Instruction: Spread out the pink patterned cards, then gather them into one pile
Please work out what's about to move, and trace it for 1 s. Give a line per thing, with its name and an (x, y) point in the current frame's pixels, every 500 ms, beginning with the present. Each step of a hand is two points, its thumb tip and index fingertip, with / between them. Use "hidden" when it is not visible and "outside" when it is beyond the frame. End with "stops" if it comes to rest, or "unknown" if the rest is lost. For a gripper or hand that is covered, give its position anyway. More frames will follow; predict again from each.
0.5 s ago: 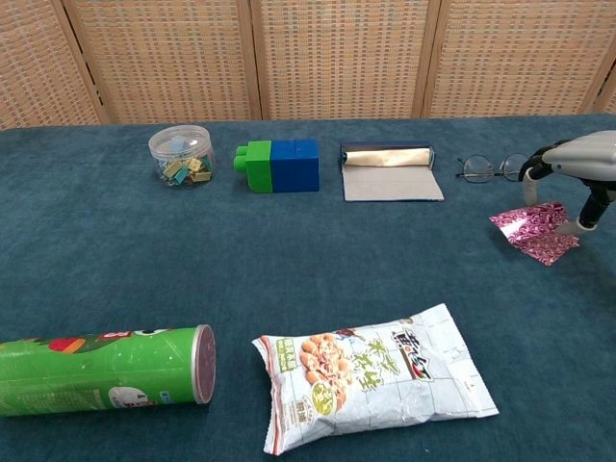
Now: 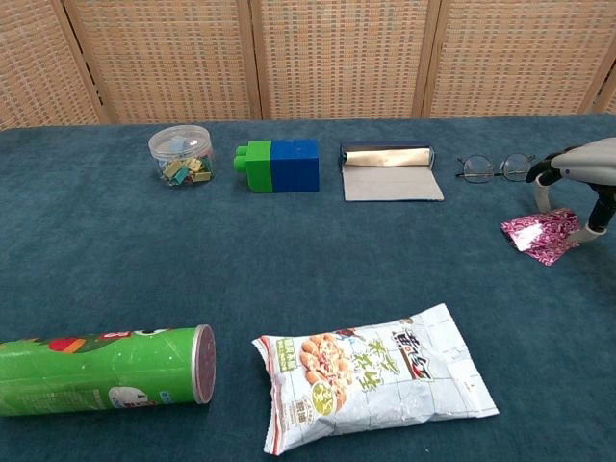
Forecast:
robot hand: (570, 239)/(545, 211) (573, 234)/(543, 200) (577, 226)/(542, 186)

